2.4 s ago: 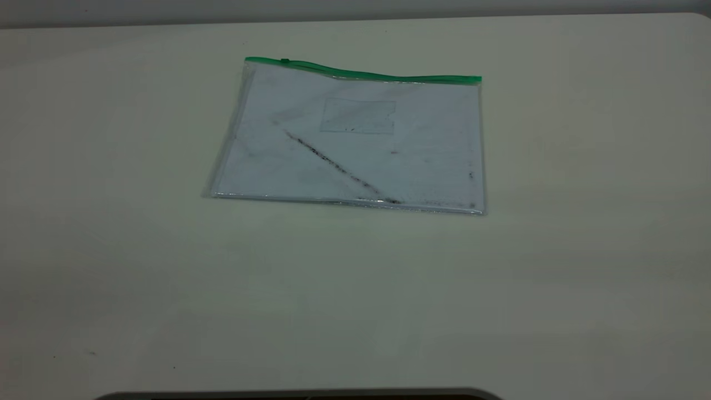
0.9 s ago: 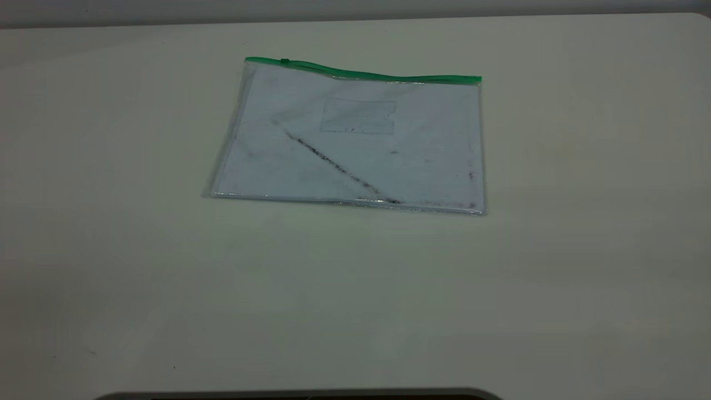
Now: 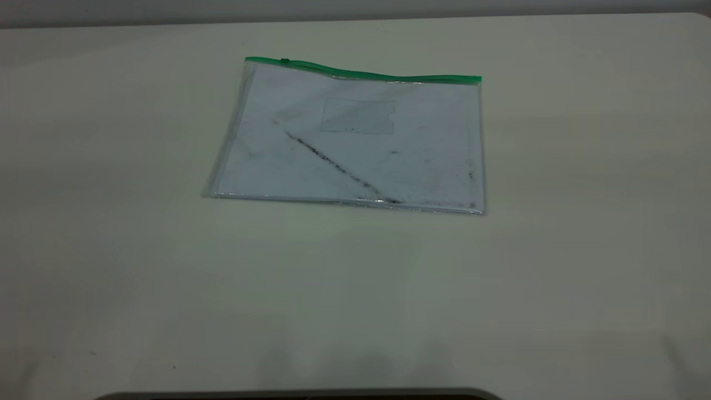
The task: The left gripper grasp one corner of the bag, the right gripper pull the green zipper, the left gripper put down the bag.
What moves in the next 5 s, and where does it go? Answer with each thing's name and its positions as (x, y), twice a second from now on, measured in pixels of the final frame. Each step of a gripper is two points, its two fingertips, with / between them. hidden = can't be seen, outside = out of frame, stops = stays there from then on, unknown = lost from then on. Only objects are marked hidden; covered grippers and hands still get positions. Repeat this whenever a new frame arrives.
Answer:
clear plastic bag with green zipper: (355, 138) (355, 138) (355, 138) (355, 138) (355, 138) (355, 138) (357, 138) (359, 139) (360, 140) (363, 141) (381, 151)
robot's left gripper: outside outside (18, 29)/(65, 32) (97, 45)/(136, 50) (183, 48)/(208, 44) (209, 62)/(230, 57) (226, 76)/(245, 68) (259, 80)/(278, 75) (248, 59)/(268, 52) (253, 78)/(271, 70) (283, 86)/(300, 79)
robot's right gripper: outside outside outside outside (422, 9)/(452, 11) stops

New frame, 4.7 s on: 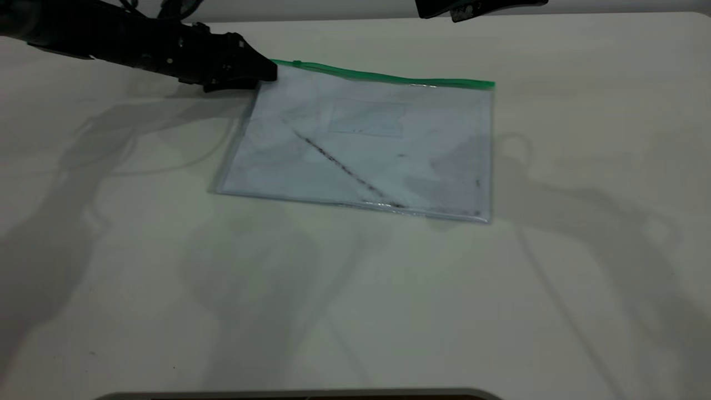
clear plastic bag with green zipper: (364, 142) (390, 156) (390, 156) (390, 156) (390, 155) (389, 152) (373, 153) (361, 160) (369, 166) (378, 173) (380, 174)
robot's left gripper: (260, 83)/(278, 75) (287, 84)/(301, 77) (268, 68)/(286, 59) (277, 72)/(298, 64) (298, 87)/(317, 78) (310, 96)/(322, 90) (317, 47)/(318, 47) (331, 50)/(332, 51) (350, 56)/(350, 57) (355, 58)/(355, 60) (355, 59)/(355, 60)
robot's right gripper: (420, 9)/(450, 11) (419, 9)/(448, 11) (417, 22)/(447, 24) (410, 43)/(438, 47) (407, 43)/(435, 47) (407, 43)/(435, 46) outside (382, 1)/outside (376, 19)/outside (378, 37)/(391, 20) (381, 34)/(387, 25)

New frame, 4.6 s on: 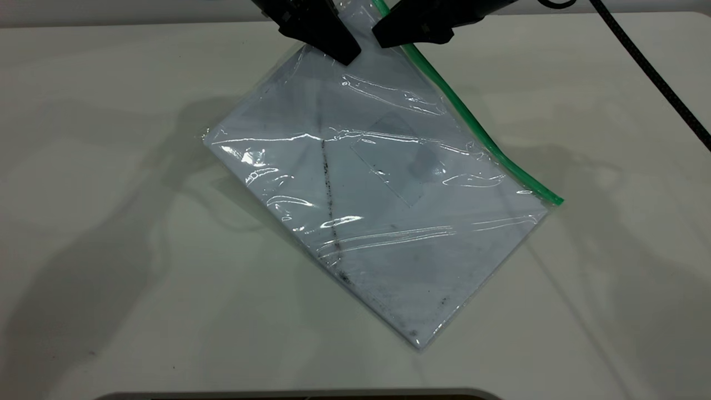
clear plastic bag with green zipper: (380, 174) (380, 174) (380, 174) (380, 174) (380, 174) (367, 157) (353, 140) (342, 109) (329, 67) (318, 42) (312, 38)
robot's left gripper: (355, 58)/(355, 60) (355, 59)/(355, 60) (355, 59)/(355, 61) (354, 60)/(354, 61) (354, 60)/(354, 61) (360, 47)/(360, 49) (355, 13)/(355, 14) outside outside outside outside
robot's right gripper: (378, 38)/(391, 21) (386, 32)/(391, 24) (394, 20)/(400, 13) (390, 35)/(398, 25) (392, 29)/(393, 27) (396, 32)/(397, 30) (401, 27)/(402, 25) (420, 19)/(421, 17) (454, 49)/(455, 47) (469, 93)/(471, 92) (475, 107)/(476, 105)

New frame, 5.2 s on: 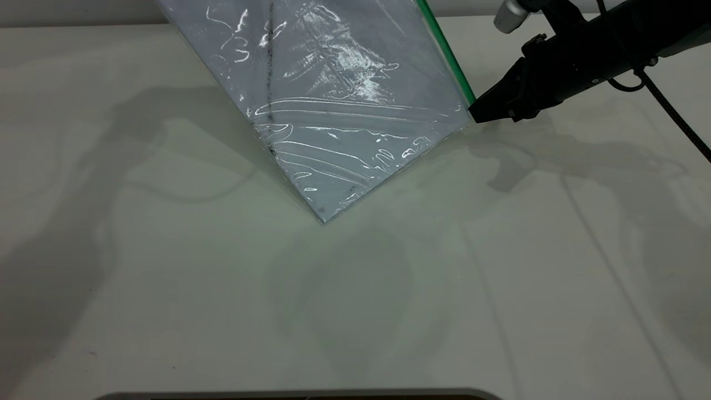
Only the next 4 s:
clear plastic bag with green zipper: (311, 38) (311, 60) (347, 121) (369, 184) (372, 204) stops
robot's left gripper: outside outside (348, 2)/(349, 2) (337, 56)/(346, 57) outside outside stops
robot's right gripper: (477, 112)/(478, 111) (474, 101)/(480, 96) outside outside outside stops

